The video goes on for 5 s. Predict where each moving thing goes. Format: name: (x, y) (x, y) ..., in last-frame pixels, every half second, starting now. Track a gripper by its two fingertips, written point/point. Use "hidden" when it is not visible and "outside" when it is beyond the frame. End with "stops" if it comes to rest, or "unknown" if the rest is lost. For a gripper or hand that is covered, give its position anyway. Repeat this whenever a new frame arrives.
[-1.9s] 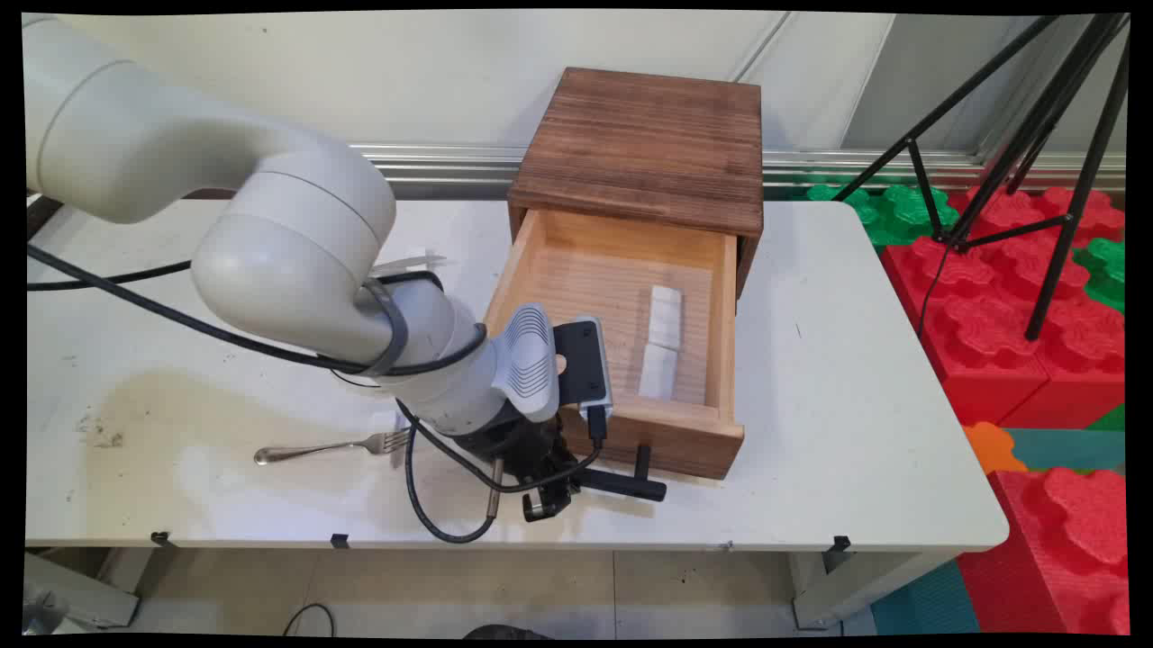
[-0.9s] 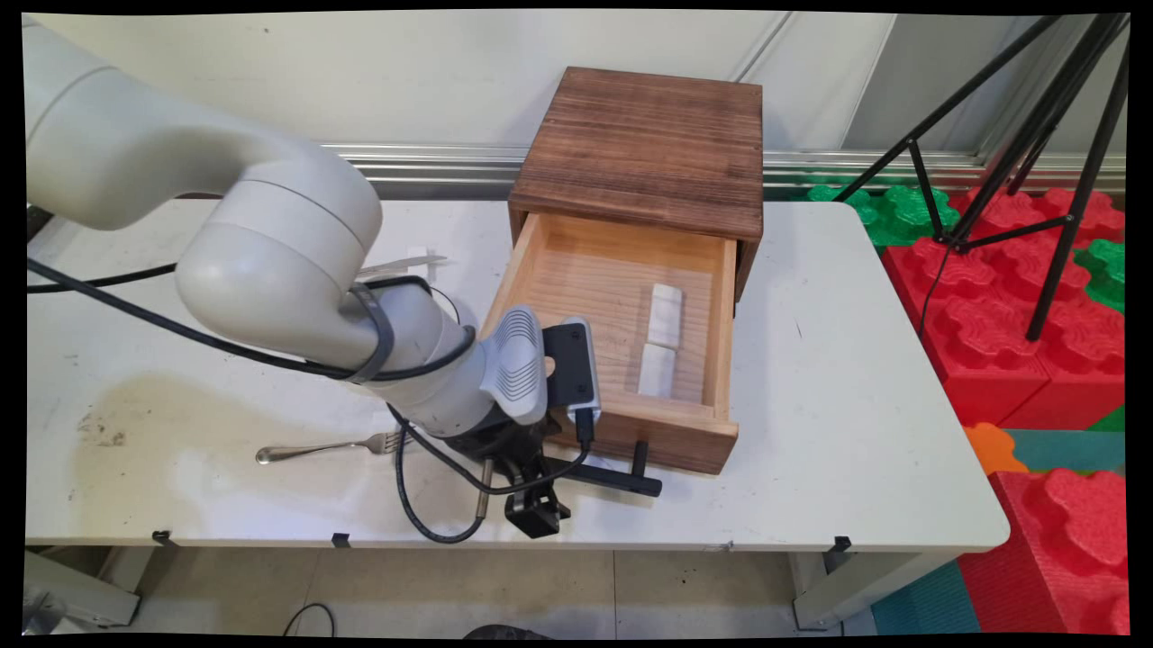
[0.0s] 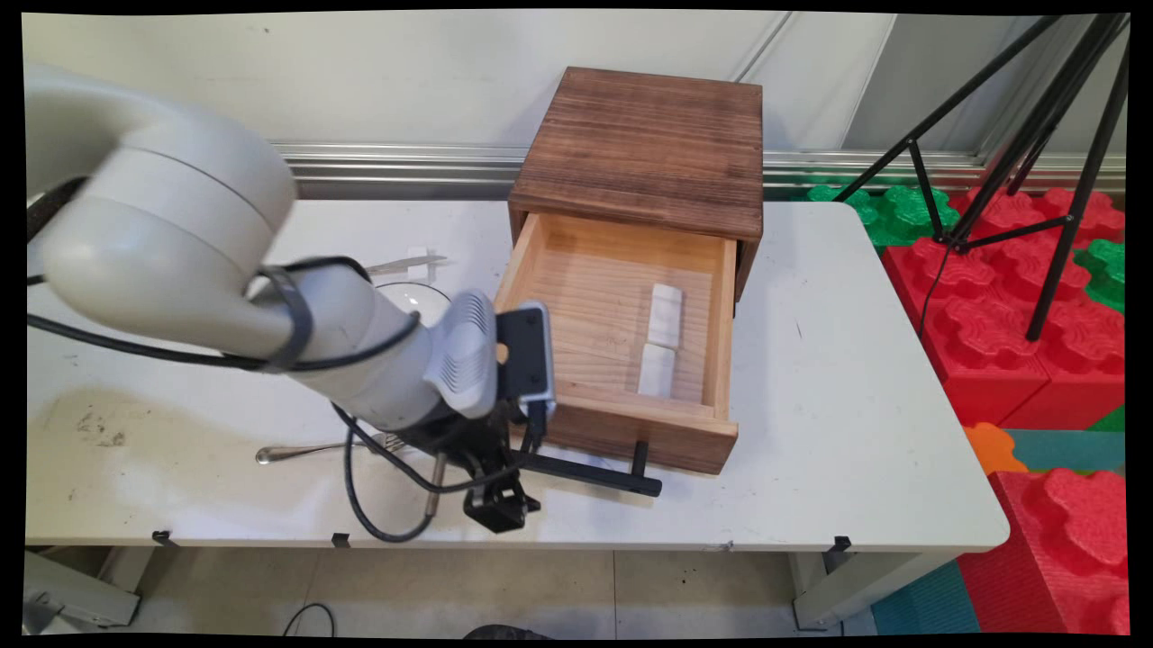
black two-finger gripper: (535, 508)/(546, 421) (502, 460)/(498, 369) (432, 397)/(432, 309) (350, 344)/(352, 261) (274, 315)/(279, 238) (269, 286)/(270, 216) (264, 258)/(260, 195) (284, 240)/(277, 182) (310, 243)/(305, 189) (354, 251)/(348, 201) (369, 261)/(365, 214)

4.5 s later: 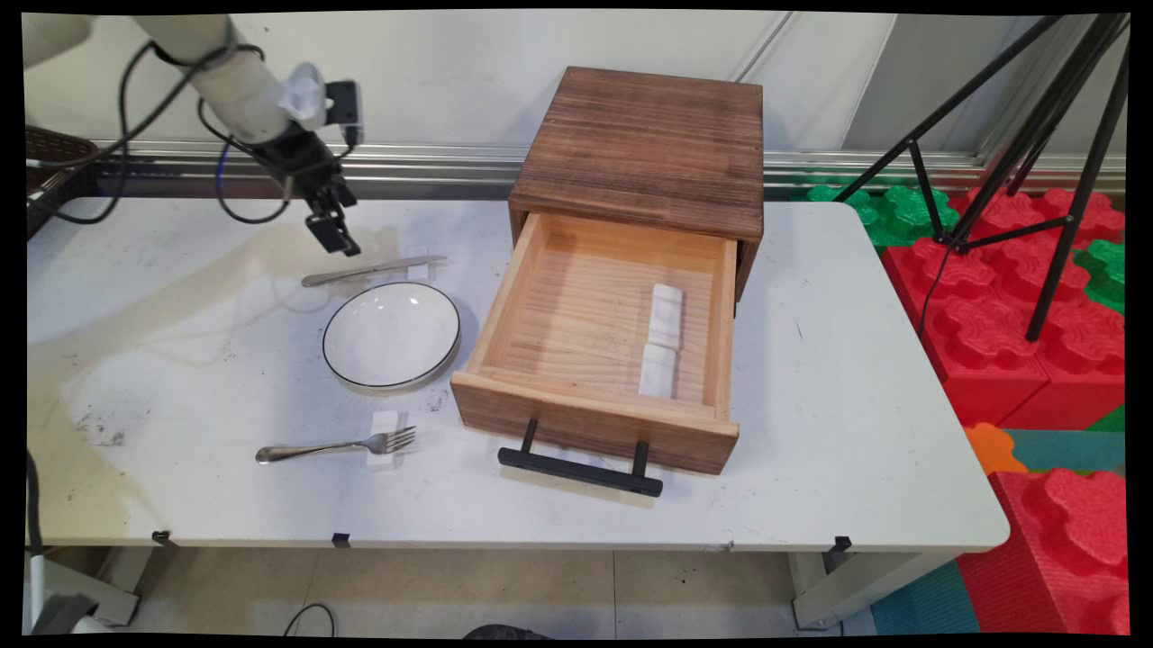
silver table knife: (373, 270) (373, 270) (373, 270) (371, 269) (366, 261) (356, 237) (346, 213) (362, 170) (435, 144) (526, 174) (589, 210)
black two-finger gripper: (357, 252)/(351, 202) (370, 261)/(366, 214) (384, 271)/(380, 227) (393, 275)/(390, 242) (391, 265)/(390, 254) (382, 239)/(380, 229) (373, 214)/(371, 204) (388, 170)/(386, 161) (461, 147)/(460, 136) (554, 178)/(554, 167) (613, 216)/(613, 206)

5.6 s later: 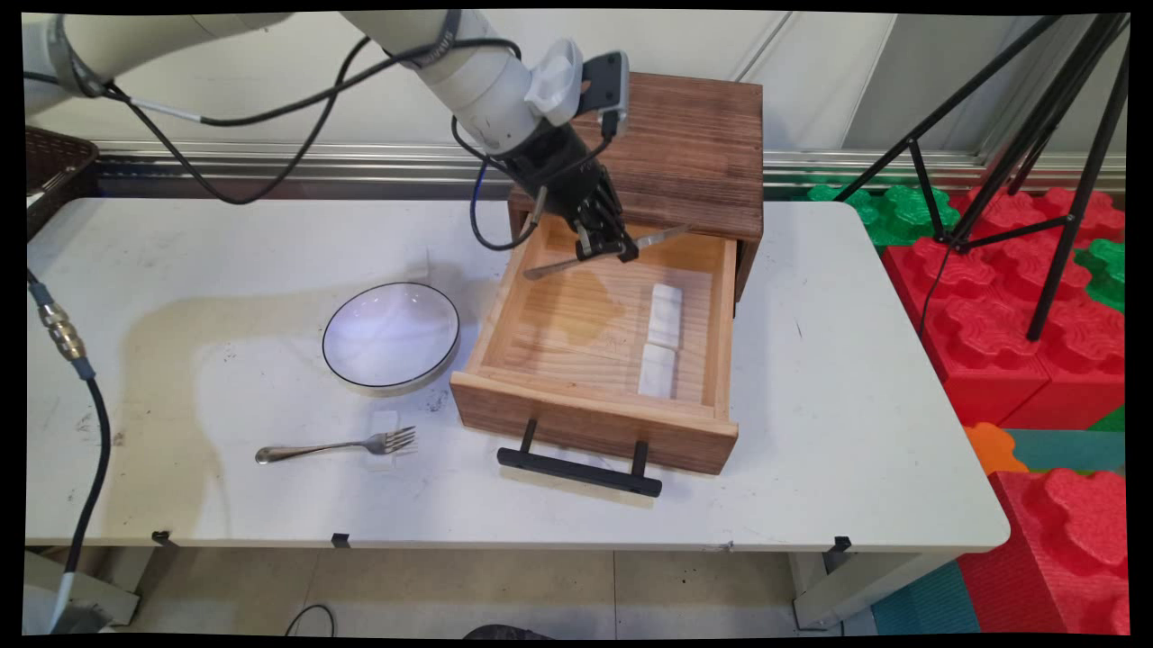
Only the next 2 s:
silver table knife: (607, 252) (616, 273) (614, 284) (614, 294) (611, 299)
black two-finger gripper: (632, 257)/(632, 247) (639, 278)/(639, 267) (636, 293)/(636, 283) (636, 301)/(636, 290) (634, 308)/(634, 297)

